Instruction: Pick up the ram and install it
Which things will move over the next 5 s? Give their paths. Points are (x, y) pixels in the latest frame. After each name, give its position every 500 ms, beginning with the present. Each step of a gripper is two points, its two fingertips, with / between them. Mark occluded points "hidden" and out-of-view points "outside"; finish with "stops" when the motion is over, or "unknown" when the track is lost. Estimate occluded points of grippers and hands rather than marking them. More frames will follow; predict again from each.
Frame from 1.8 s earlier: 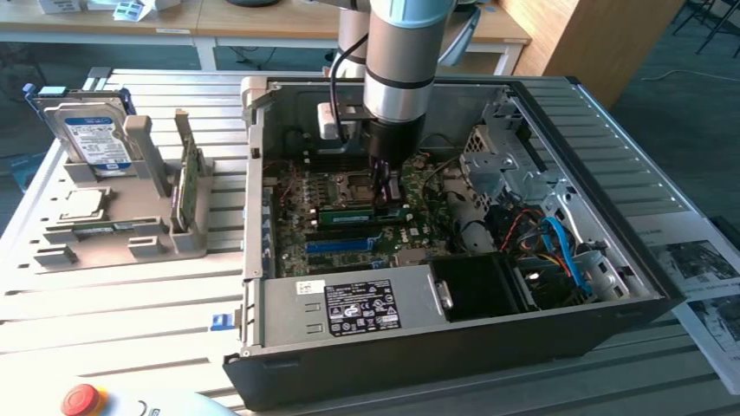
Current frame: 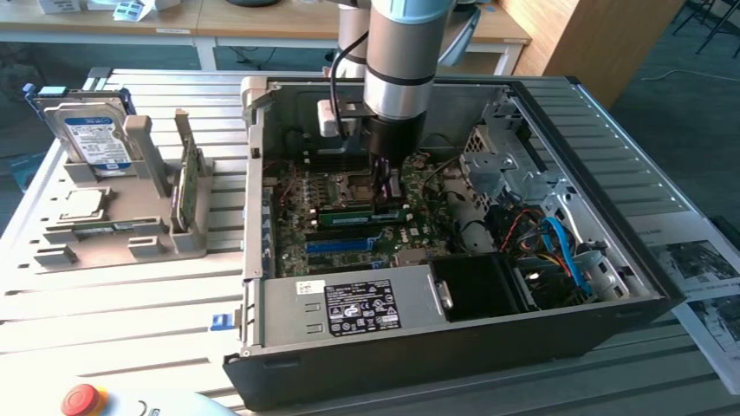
gripper: (378, 209)/(379, 213) (378, 207)/(379, 211) (379, 205)/(380, 210) (379, 204)/(380, 208) (379, 202)/(380, 206) (380, 200)/(381, 204) (380, 198)/(381, 203) (380, 197)/(381, 202) stops

